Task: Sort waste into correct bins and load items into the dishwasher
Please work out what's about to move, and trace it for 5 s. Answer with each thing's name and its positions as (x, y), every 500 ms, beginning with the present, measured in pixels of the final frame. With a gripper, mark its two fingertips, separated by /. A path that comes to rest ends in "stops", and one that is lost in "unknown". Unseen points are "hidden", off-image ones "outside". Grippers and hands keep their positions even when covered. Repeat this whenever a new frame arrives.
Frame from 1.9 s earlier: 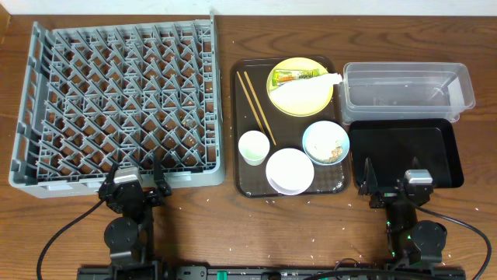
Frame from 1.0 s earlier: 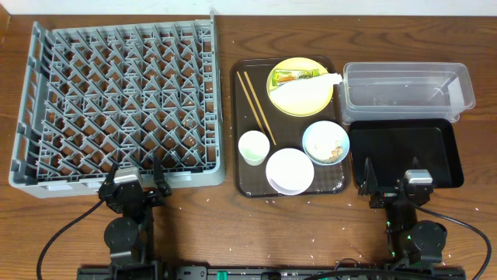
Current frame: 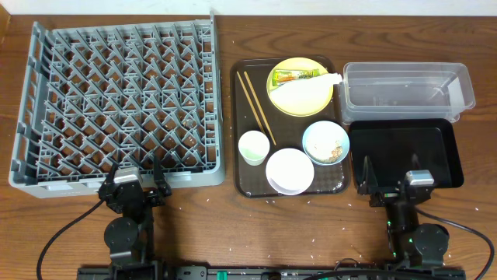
green and yellow snack wrapper: (296, 76) (296, 76) (296, 76) (296, 76) (296, 76) (295, 77) (292, 79) (289, 81) (331, 68) (390, 68) (385, 87)
white paper napkin: (304, 91) (304, 91) (304, 91) (304, 91) (304, 91) (302, 91) (299, 91) (295, 92) (334, 81) (388, 82) (396, 104)
robot's right gripper: (367, 156)/(411, 154) (358, 146)/(402, 135) (331, 80)/(367, 68) (279, 40)/(312, 24) (289, 47)/(320, 68) (295, 68)/(316, 89) (296, 73)/(314, 92) (300, 84)/(300, 84) (344, 41)/(344, 41) (408, 75)/(408, 75) (395, 75)/(412, 103)

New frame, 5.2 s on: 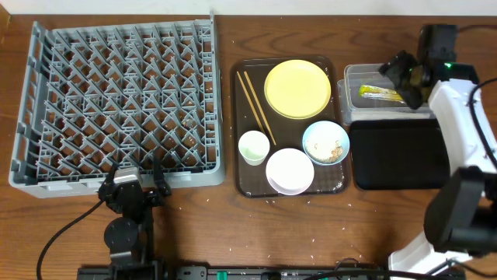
light blue bowl: (325, 143) (325, 143) (325, 143) (325, 143) (324, 142) (324, 141) (325, 138) (332, 131) (384, 134) (382, 148) (394, 147)
rice food scraps: (325, 146) (325, 146) (325, 146) (325, 146) (324, 146) (324, 145) (325, 142) (332, 135) (384, 139) (385, 156) (397, 166)
robot's right gripper: (385, 67)/(406, 90) (298, 93)/(335, 93) (290, 128)/(307, 126) (296, 142)/(304, 142) (295, 142)/(303, 142) (302, 144)/(305, 143) (305, 144)/(305, 144) (313, 132)/(313, 132) (363, 127)/(363, 127) (372, 141)/(372, 141) (396, 139)/(396, 139)

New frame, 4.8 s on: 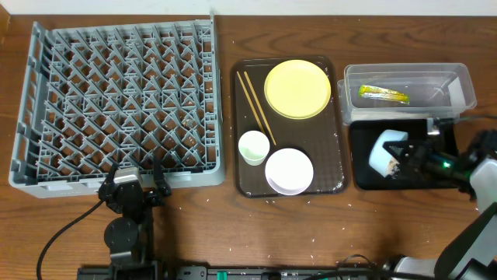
light blue bowl: (388, 153) (404, 137) (415, 136) (415, 140) (415, 137) (391, 127) (330, 131) (324, 124) (325, 133) stops
rice food scraps: (393, 165) (402, 168) stops
robot's right gripper: (385, 145)/(385, 145) (407, 133)/(407, 133) (422, 129)/(422, 129) (422, 129)/(422, 129) (424, 127)/(424, 127) (398, 117)/(398, 117) (316, 125)/(316, 125) (301, 117)/(301, 117) (304, 135)/(304, 135) (295, 141)/(313, 139) (270, 119)/(294, 115)

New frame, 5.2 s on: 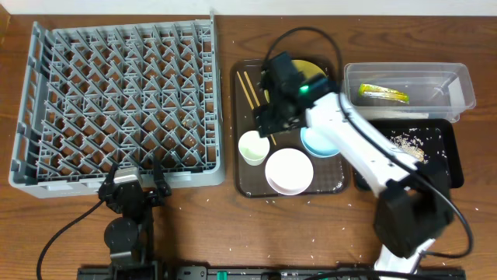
white cup: (254, 148) (261, 133) (275, 104) (279, 94) (275, 83) (257, 77) (237, 101) (225, 111) (218, 118) (210, 121) (210, 117)
robot's left gripper: (118, 166)/(154, 158) (118, 166)/(154, 158) (118, 165)/(154, 158) (128, 149)/(163, 143) (176, 95)/(188, 82) (206, 117)/(200, 89) (215, 130)/(215, 115) (217, 133)/(216, 117) (216, 124)/(214, 109) stops
robot's right gripper: (258, 129)/(282, 123) (264, 141)/(264, 141) (283, 106)/(283, 106) (291, 93)/(291, 93) (284, 83)/(284, 83) (262, 74)/(262, 74) (236, 100)/(236, 100) (224, 104)/(224, 104) (210, 121)/(210, 121) (209, 115)/(209, 115) (209, 113)/(209, 113)

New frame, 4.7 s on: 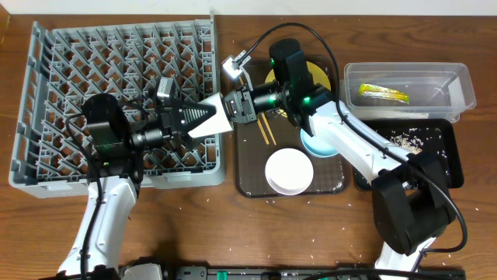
white cup: (209, 117) (211, 116) (209, 113) (198, 106) (196, 111) (198, 142) (200, 157) (196, 156) (196, 156) hidden hidden
robot's left gripper: (217, 125)/(214, 108) (216, 124)/(214, 112) (213, 120)/(211, 110) (195, 112)/(197, 98) (184, 126)/(201, 111) (177, 155)/(201, 145) (185, 166)/(209, 158) (179, 150)/(212, 141) (220, 147)/(254, 144) (254, 158)/(284, 155) (275, 173)/(284, 172)
robot's right gripper: (209, 113)/(209, 113) (208, 114)/(209, 113) (242, 89)/(252, 89) (263, 104)/(285, 103) (269, 106)/(295, 103) (270, 108)/(296, 106) (270, 109)/(296, 106) (276, 99)/(304, 94) (303, 94)/(336, 91) (305, 95)/(339, 93) (315, 84)/(350, 84)

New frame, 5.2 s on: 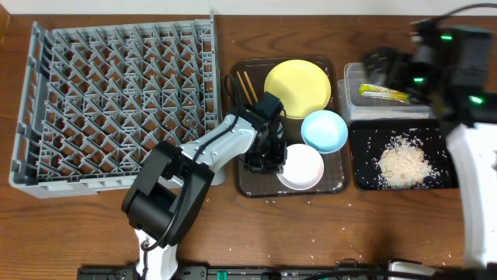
pinkish white bowl: (300, 166) (297, 161) (283, 138) (201, 89) (170, 88) (161, 91) (178, 96) hidden hidden (198, 117) (198, 117)
robot's left gripper: (279, 173)/(282, 172) (278, 171)/(279, 170) (264, 145)/(265, 145) (178, 100)/(179, 99) (129, 93)/(130, 93) (154, 93)/(155, 93) (163, 99)/(167, 100) (171, 111)/(191, 114) (201, 106)/(231, 106) (269, 113)/(293, 109) (293, 139)/(316, 135)
robot's right gripper: (367, 55)/(401, 67) (470, 46)/outside (457, 65)/(484, 96) (451, 74)/(477, 106) stops

